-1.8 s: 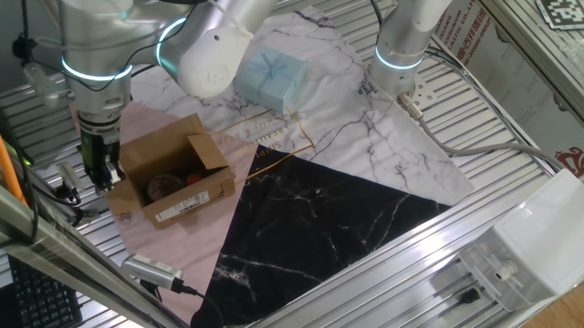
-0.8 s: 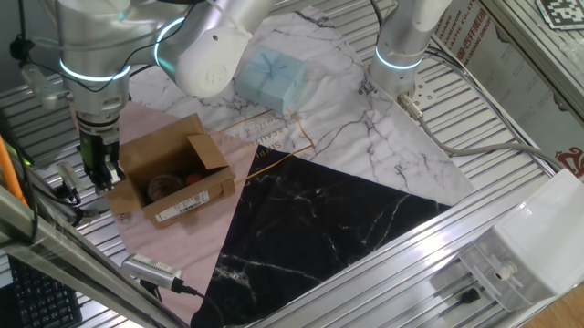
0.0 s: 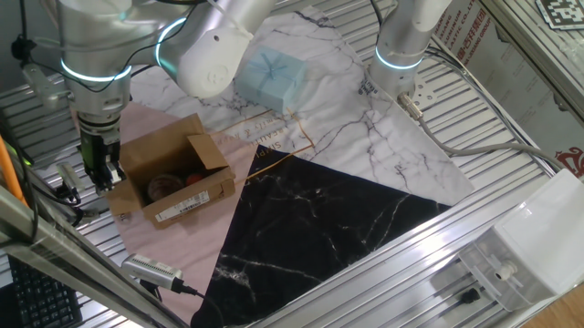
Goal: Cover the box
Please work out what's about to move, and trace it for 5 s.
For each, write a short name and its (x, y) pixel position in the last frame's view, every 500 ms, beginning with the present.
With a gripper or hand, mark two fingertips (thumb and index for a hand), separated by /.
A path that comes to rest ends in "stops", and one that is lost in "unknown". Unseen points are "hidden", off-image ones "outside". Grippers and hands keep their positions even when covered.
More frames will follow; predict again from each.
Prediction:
round brown item: (165, 190) (165, 190) (165, 190) (169, 186) (172, 183) stops
small red fruit: (194, 181) (194, 181) (194, 181) (198, 178) (201, 174) stops
human hand: outside outside (129, 242)/(144, 219) (123, 272)/(138, 251) (117, 301)/(131, 282) (113, 319)/(127, 302) outside outside outside outside outside

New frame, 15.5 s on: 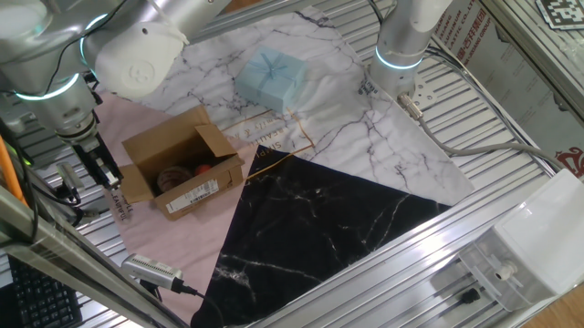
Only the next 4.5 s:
gripper: (118, 192)/(118, 192) (119, 191)/(119, 191) (121, 190)/(121, 190) (127, 187)/(127, 187) (131, 186)/(131, 186) (135, 184)/(135, 184) (139, 184)/(139, 184) (141, 183)/(141, 183) (146, 181)/(146, 181) (146, 181)/(146, 181)

